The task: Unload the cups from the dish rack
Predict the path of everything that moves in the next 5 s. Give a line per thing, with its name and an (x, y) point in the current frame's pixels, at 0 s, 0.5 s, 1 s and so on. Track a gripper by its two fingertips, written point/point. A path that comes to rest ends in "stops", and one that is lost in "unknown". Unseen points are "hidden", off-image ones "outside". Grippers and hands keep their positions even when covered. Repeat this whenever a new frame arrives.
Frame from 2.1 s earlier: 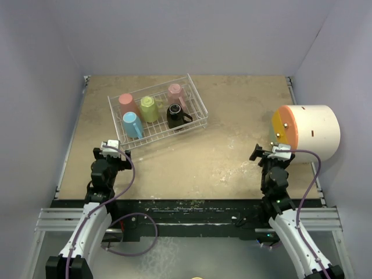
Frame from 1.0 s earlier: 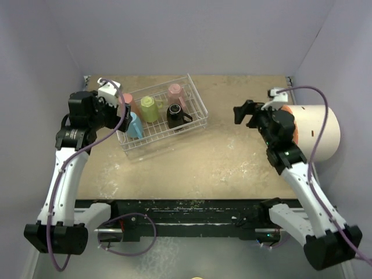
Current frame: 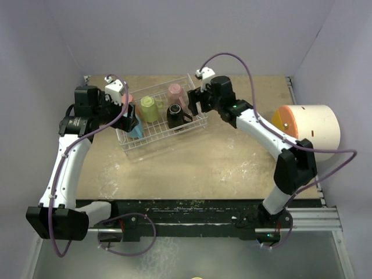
black mug: (177, 116) (175, 116) (172, 115) (168, 115) (168, 115) (171, 110) (169, 105) (165, 131) (168, 129) (195, 121) (172, 134)
robot's left gripper: (119, 114)/(138, 122) (125, 114)/(142, 123) (126, 114)/(142, 124) (125, 114)/(142, 124) (124, 115)/(141, 125) (124, 117)/(141, 131) (128, 111)/(141, 133) (135, 116)/(142, 141) (133, 118)/(141, 144) (133, 121)/(141, 147) (154, 114)/(157, 139)
robot's right gripper: (189, 107)/(204, 99) (182, 116)/(191, 109) (178, 120)/(185, 114) (174, 119)/(176, 117) (174, 119)/(176, 118) (178, 113)/(180, 112) (179, 114)/(180, 113) (171, 136)/(172, 136) (176, 136)/(176, 137) (201, 129)/(200, 130) (179, 142)/(179, 143)

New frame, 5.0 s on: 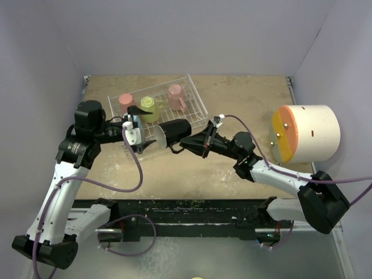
black mug: (173, 134) (173, 135) (184, 134) (204, 138) (218, 146) (221, 145) stops
robot's left gripper: (152, 114)/(156, 139) (167, 121)/(167, 132) (184, 121)/(184, 123) (211, 130)/(211, 131) (220, 138)/(219, 139) (224, 123)/(223, 141) (191, 85)/(198, 108) (128, 96)/(144, 111) (130, 100)/(147, 113) (132, 101)/(149, 113) (134, 100)/(150, 112)
robot's right gripper: (180, 141)/(180, 143) (177, 144)/(176, 145) (197, 134)/(199, 141) (254, 111)/(267, 120) (272, 120)/(287, 131) (266, 124)/(282, 135) (250, 112)/(270, 120) (188, 101)/(207, 99) (178, 110)/(194, 105) (177, 111)/(191, 105) (180, 107)/(188, 103)

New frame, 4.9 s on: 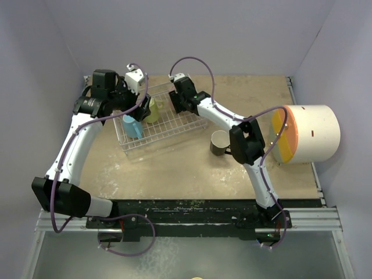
pink faceted mug: hidden (177, 96) (176, 82) (174, 109) (154, 124) (140, 138) (138, 148) (144, 156) (164, 160) (188, 164) (197, 160)
robot's left gripper: (134, 100)/(150, 112) (135, 104)/(151, 116) (137, 106)/(150, 124) (136, 101)/(146, 127) (137, 111)/(144, 134) (138, 123)/(139, 127) (141, 131)/(141, 136) (145, 141)/(144, 146) (174, 153)/(173, 157) (192, 157)/(191, 160) (199, 152)/(198, 155)
robot's right gripper: (179, 107)/(189, 103) (181, 108)/(182, 107) (180, 95)/(182, 94) (179, 129)/(180, 129) (155, 141)/(156, 142) (139, 156)/(140, 157) (157, 146)/(160, 149) (193, 117)/(204, 120) (214, 116)/(231, 119) (237, 126)/(256, 131) (238, 127)/(259, 133)

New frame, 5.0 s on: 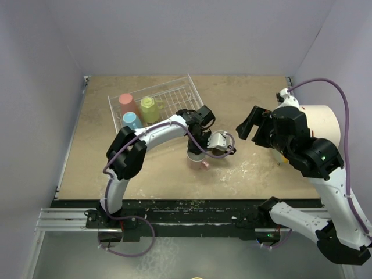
black mug: (221, 143) (225, 142) (228, 140) stops
pink faceted mug: (197, 160) (207, 152) (211, 149) stops
robot's left gripper: (199, 152)/(198, 155) (208, 145)/(208, 148) (212, 137)/(212, 150) (207, 119)/(206, 139) (147, 104)/(155, 123) (91, 116)/(106, 131) (91, 125)/(105, 139) (98, 120)/(111, 137) (64, 95)/(85, 105) (72, 93)/(92, 99) (73, 99)/(93, 103)
robot's right gripper: (238, 127)/(259, 133) (238, 127)/(259, 133) (239, 128)/(260, 134) (232, 126)/(253, 132) (184, 96)/(205, 98) (123, 101)/(143, 97) (125, 105)/(143, 101) (139, 104)/(154, 101) (152, 94)/(169, 92) (139, 135)/(154, 126) (133, 131)/(147, 123)

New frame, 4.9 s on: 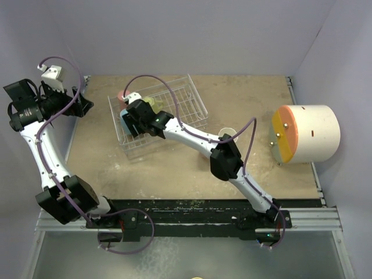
blue mug: (129, 123) (129, 121) (129, 121) (134, 124) (148, 109) (151, 109) (145, 114) (134, 119) (139, 131) (159, 150) (174, 154)
robot's left gripper: (73, 98)/(92, 103) (73, 99)/(93, 103) (76, 103)/(95, 107) (79, 104)/(97, 110) (102, 103)/(116, 118) (119, 95)/(128, 121) (121, 100)/(126, 127) (124, 108)/(126, 118) (129, 113)/(129, 115) (159, 141)/(158, 143) (176, 144)/(176, 146)
robot's right gripper: (134, 130)/(148, 122) (132, 136)/(145, 128) (133, 134)/(142, 129) (137, 130)/(137, 130) (152, 120)/(153, 119) (156, 120)/(157, 120) (150, 126)/(151, 127) (138, 134)/(138, 135) (150, 137)/(153, 141) (202, 109)/(213, 113) (223, 108)/(242, 115)

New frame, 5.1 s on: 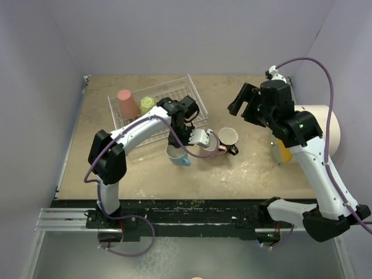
blue mug: (178, 155) (184, 158) stops
green faceted mug: (151, 109) (151, 109) (151, 109) (151, 109) (151, 109) (150, 110) (144, 115) (138, 119) (137, 119) (135, 114) (138, 96)
robot's left gripper: (179, 147)/(178, 148) (184, 151)/(183, 154) (185, 131)/(181, 151) (117, 99)/(128, 121) (103, 110)/(117, 126) (103, 112)/(117, 126) (103, 112)/(117, 126) (104, 112)/(118, 126) (106, 112)/(120, 126) (107, 109)/(120, 127) (117, 111)/(128, 132)
robot's right gripper: (230, 107)/(249, 114) (238, 102)/(258, 110) (231, 100)/(253, 107) (187, 92)/(204, 89) (161, 105)/(173, 95) (157, 113)/(163, 102) (153, 121)/(156, 110) (150, 120)/(154, 107) (145, 128)/(149, 115) (145, 123)/(145, 121) (146, 106)/(147, 104)

